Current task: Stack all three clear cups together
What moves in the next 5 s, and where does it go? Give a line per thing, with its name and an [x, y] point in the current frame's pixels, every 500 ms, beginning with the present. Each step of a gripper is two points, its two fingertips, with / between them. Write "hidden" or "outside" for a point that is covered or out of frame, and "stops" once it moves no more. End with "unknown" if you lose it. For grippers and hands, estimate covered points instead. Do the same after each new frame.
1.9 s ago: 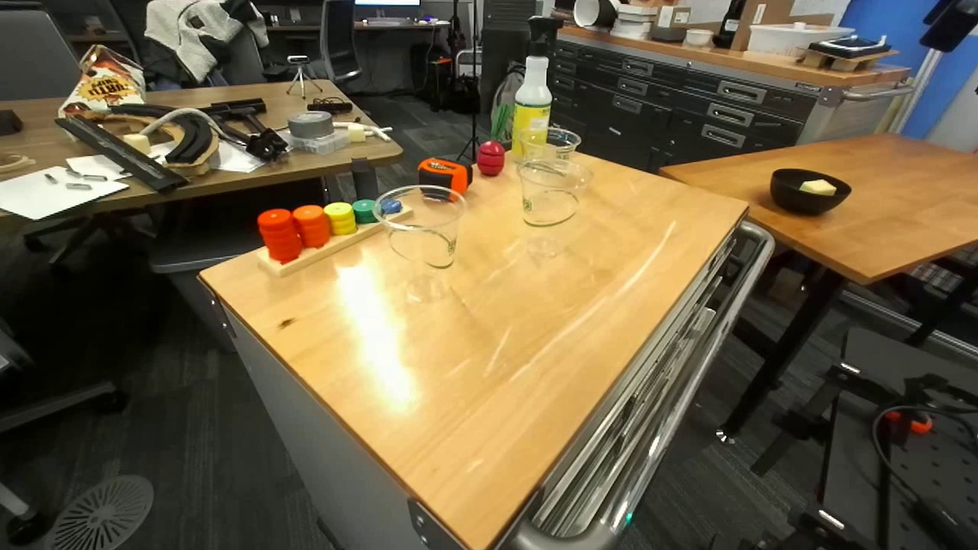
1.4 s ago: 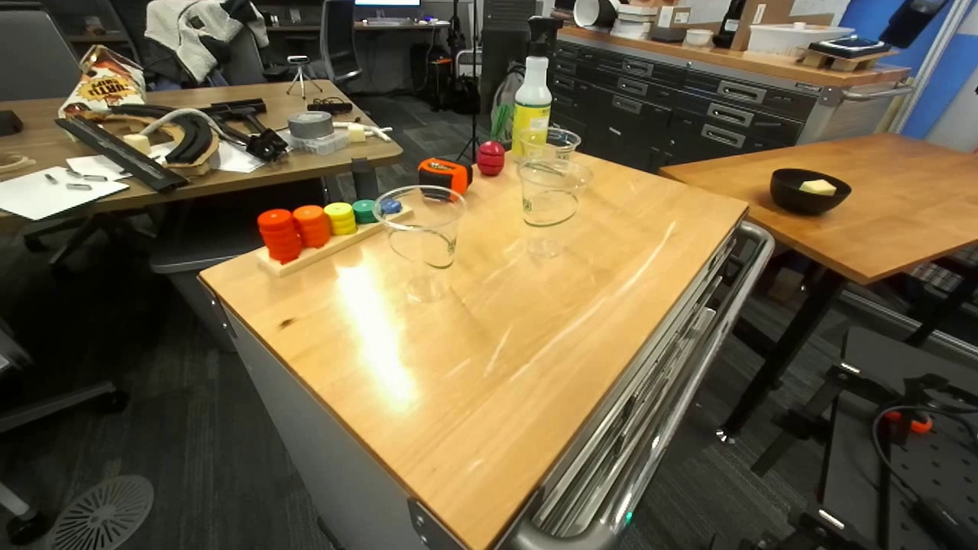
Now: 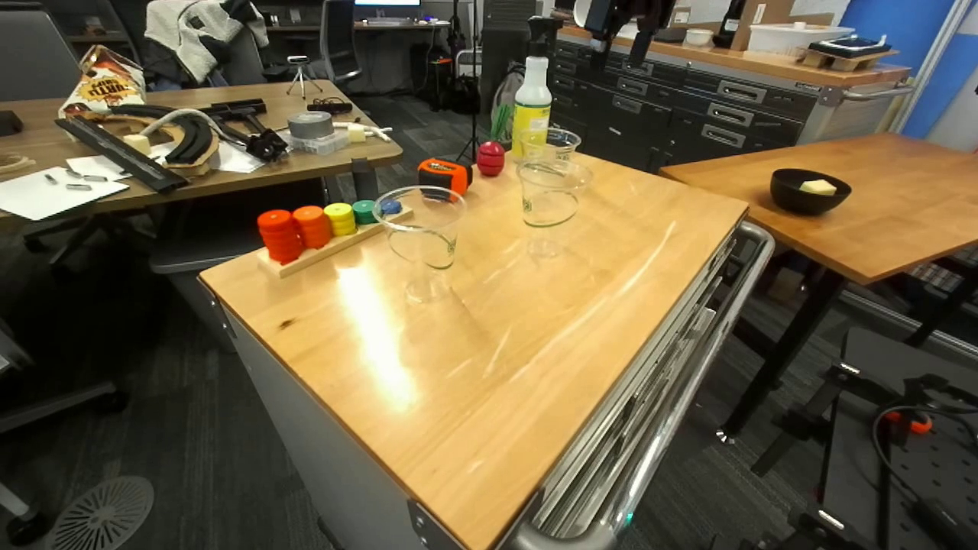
clear plastic cup: [549, 162] [549, 162] [549, 162] [548, 162] [546, 159] [555, 152] [543, 93] [537, 54] [568, 94] [583, 120] [578, 139]
gripper: [634, 64]/[598, 72] [599, 102]/[563, 109] [589, 124]/[554, 133] [583, 141]/[560, 147] [563, 141]/[560, 142] [578, 138]/[576, 138] [572, 63]/[569, 62] [563, 24]/[561, 22] [592, 66]/[590, 64] [602, 90]/[601, 89] [598, 96]/[597, 95]

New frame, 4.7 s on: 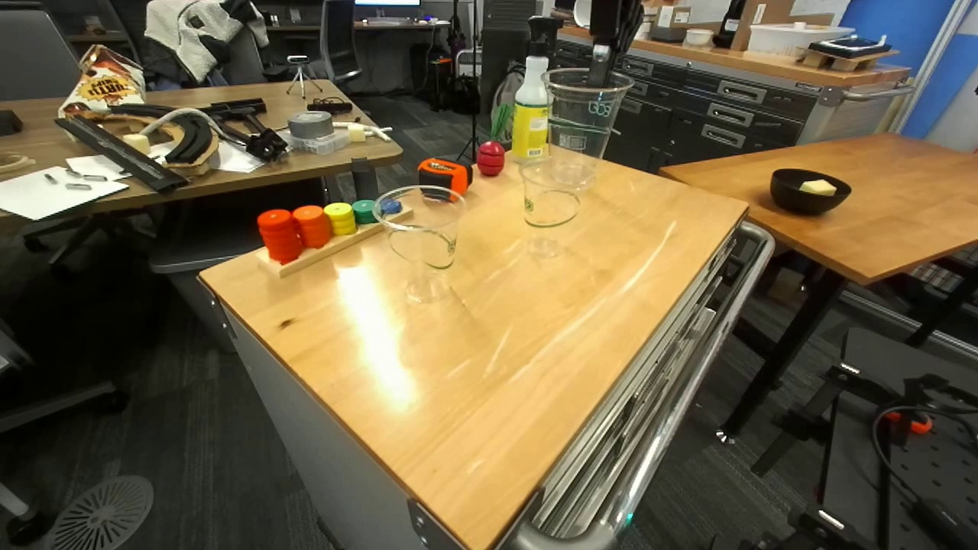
clear plastic cup: [581, 127] [575, 151] [568, 176] [556, 202] [556, 202] [556, 202] [556, 202] [556, 202] [558, 200] [561, 193] [529, 130]
clear plastic cup: [552, 206] [555, 206] [557, 207] [555, 208] [555, 208] [555, 208] [555, 208] [555, 208] [557, 206] [559, 199] [528, 138]
gripper: [598, 92]/[597, 91] [594, 101]/[593, 100] [583, 147]/[582, 147] [572, 142]/[563, 142] [592, 125]/[582, 133] [597, 140]/[587, 152] [595, 155]/[582, 167] [578, 188]/[563, 203] [577, 195]/[570, 202] [575, 190]/[573, 191] [548, 128]/[546, 128]

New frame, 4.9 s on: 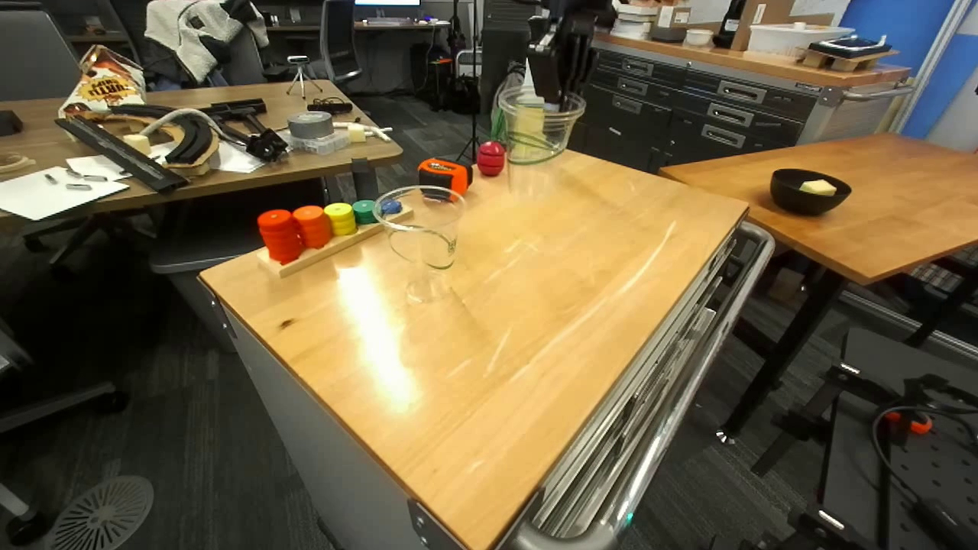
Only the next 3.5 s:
clear plastic cup: [538, 136] [472, 94] [433, 100] [427, 132] [425, 169] [430, 225] stops
clear plastic cup: [536, 144] [470, 103] [433, 110] [427, 143] [427, 178] [432, 231] stops
gripper: [555, 138]/[553, 138] [496, 93]/[493, 93] [459, 99]/[457, 99] [451, 135]/[448, 136] [449, 164]/[446, 165] [458, 160]/[434, 171] [487, 104]/[448, 123] [576, 15]/[544, 31]

